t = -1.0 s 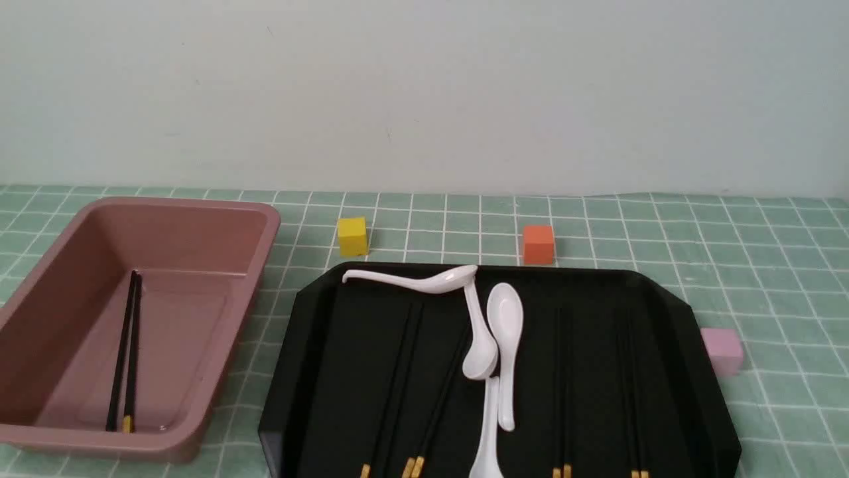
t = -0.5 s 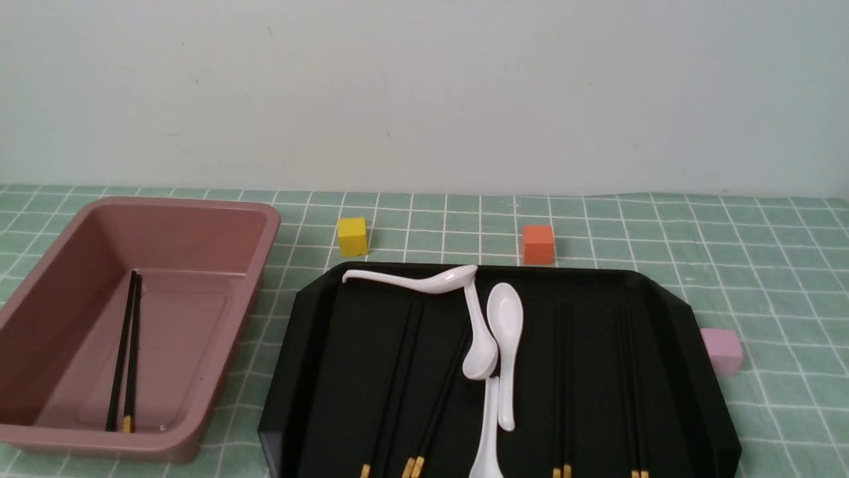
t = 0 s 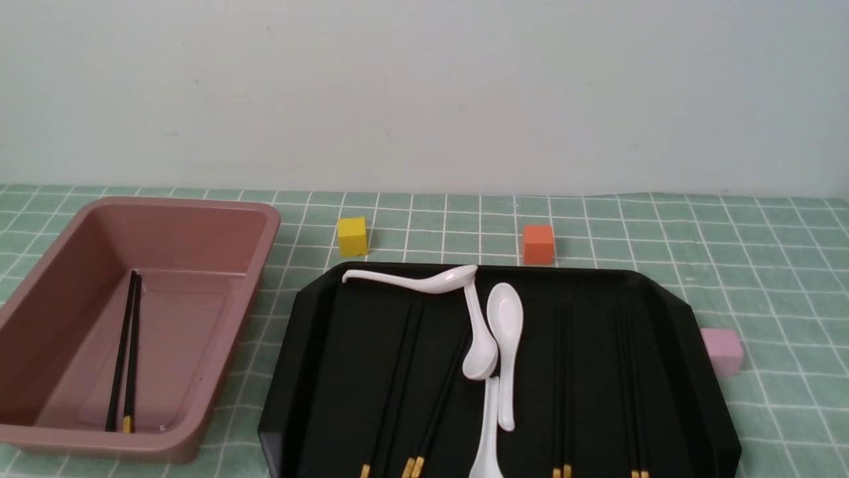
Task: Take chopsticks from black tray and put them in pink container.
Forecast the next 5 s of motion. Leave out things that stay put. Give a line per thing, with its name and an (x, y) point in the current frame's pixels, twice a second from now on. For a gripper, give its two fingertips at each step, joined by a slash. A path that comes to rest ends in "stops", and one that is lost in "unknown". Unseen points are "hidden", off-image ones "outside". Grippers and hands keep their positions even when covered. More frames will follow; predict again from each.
black chopstick with gold tip: (387, 392) (387, 392) (387, 392) (387, 392) (387, 392) (387, 392) (389, 392) (388, 381) (313, 311) (142, 250) (143, 320)
black chopstick with gold tip: (401, 396) (401, 396) (401, 396) (401, 396) (401, 396) (401, 396) (400, 396) (393, 386) (316, 321) (149, 261) (162, 326)
robot's left gripper: outside outside (37, 394)/(34, 389) outside (325, 441)/(343, 438) (368, 412)/(412, 414) (364, 435)/(405, 442) (382, 439)/(393, 441) (327, 343)/(340, 344) (106, 301)/(121, 297) (136, 352)/(151, 347)

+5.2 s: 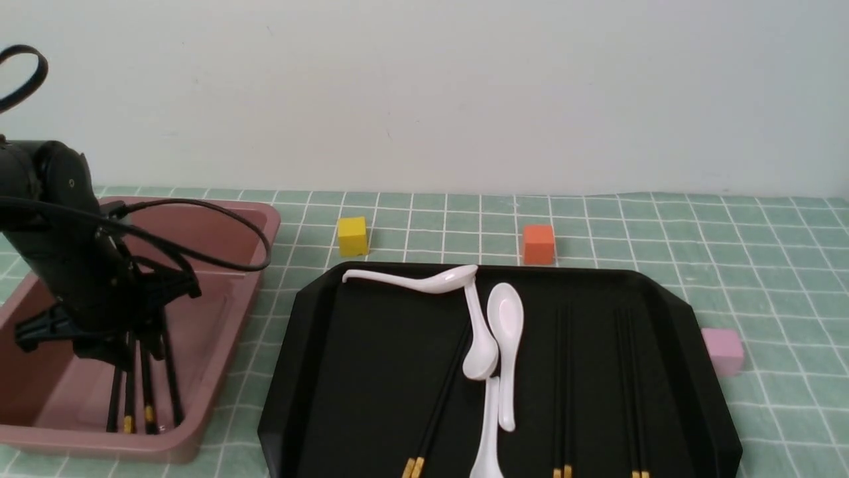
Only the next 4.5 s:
robot's left gripper: (131, 362)/(159, 352) (86, 302)/(86, 302) (82, 458)/(82, 458) outside (15, 421)/(15, 421) outside outside stops

